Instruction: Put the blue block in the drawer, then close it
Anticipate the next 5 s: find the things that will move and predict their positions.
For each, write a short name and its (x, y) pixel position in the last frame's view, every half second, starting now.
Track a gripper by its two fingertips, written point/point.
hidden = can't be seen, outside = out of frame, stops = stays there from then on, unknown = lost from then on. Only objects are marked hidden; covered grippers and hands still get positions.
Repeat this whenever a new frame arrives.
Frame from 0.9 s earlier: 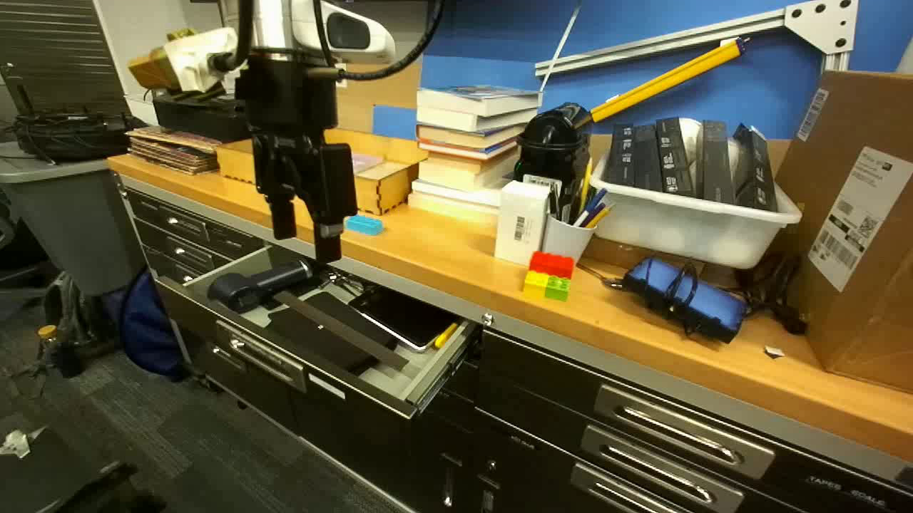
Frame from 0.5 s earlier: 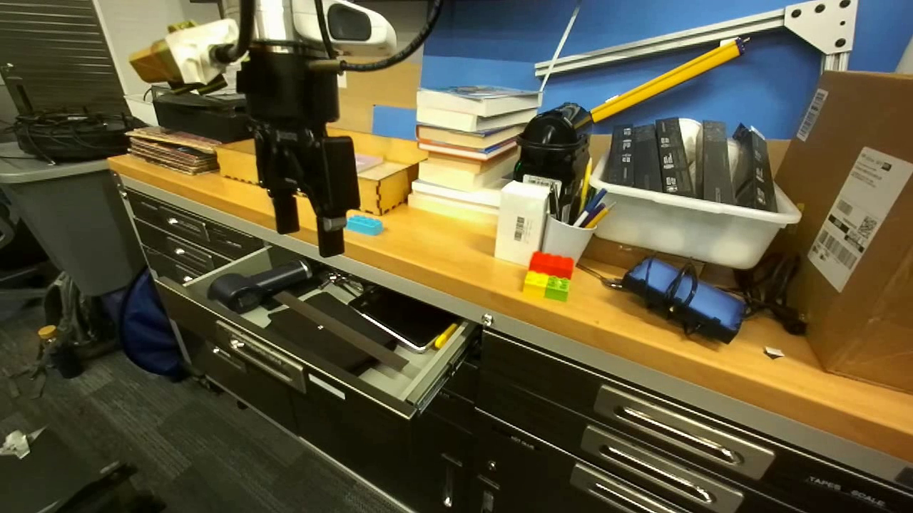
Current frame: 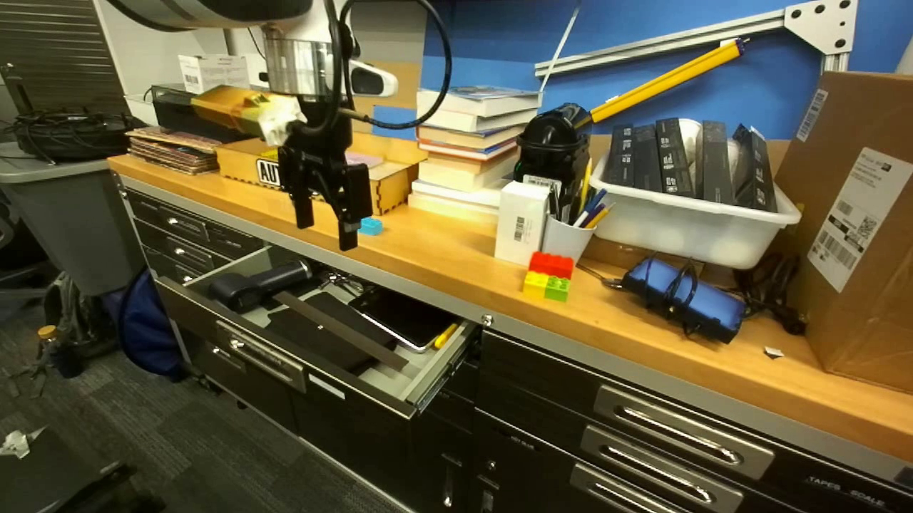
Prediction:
blue block: (364, 225) (364, 225) (364, 225) (364, 225) (364, 225) (365, 225) (370, 231) (360, 267) (339, 307) (328, 327) (326, 331)
gripper: (349, 250)/(308, 230) (366, 233)/(325, 218) (378, 226)/(338, 214) (378, 229)/(338, 217) (378, 229)/(338, 218) (382, 230)/(350, 223) (392, 234)/(364, 229) (389, 265)/(359, 258) (361, 321)/(332, 310) (349, 332)/(314, 314) (349, 337)/(314, 315)

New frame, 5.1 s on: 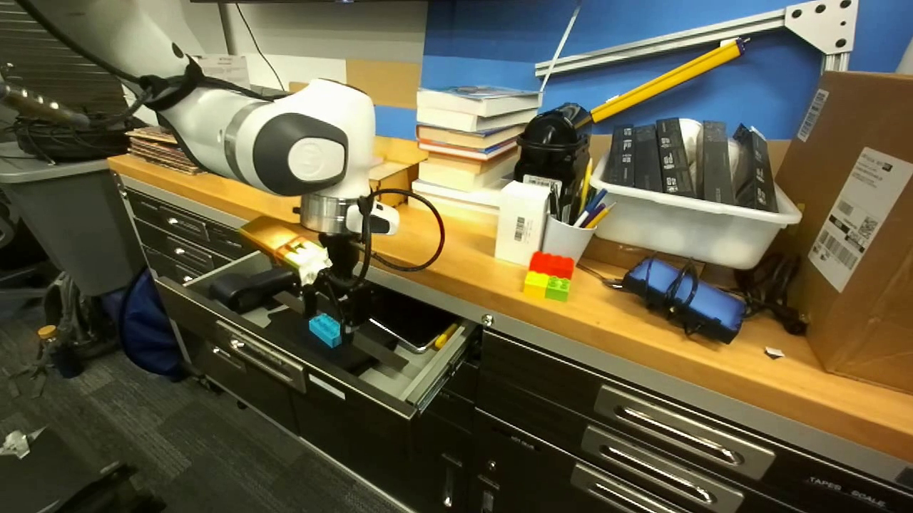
blue block: (325, 331) hidden (305, 346) (300, 351) hidden hidden (357, 309) hidden hidden hidden hidden
black metal drawer with silver handle: (322, 329) (319, 333) (304, 345) (299, 350) (307, 345) (329, 330) (351, 315) (367, 305) (373, 301) stops
gripper: (345, 343)/(311, 319) (329, 388)/(296, 356) (315, 407)/(284, 371) (303, 432)/(268, 391) (295, 461)/(254, 425) (304, 443)/(262, 416) (331, 384)/(295, 365) (353, 345)/(322, 329) (362, 323)/(337, 305) (364, 320)/(340, 300) (348, 266)/(321, 247)

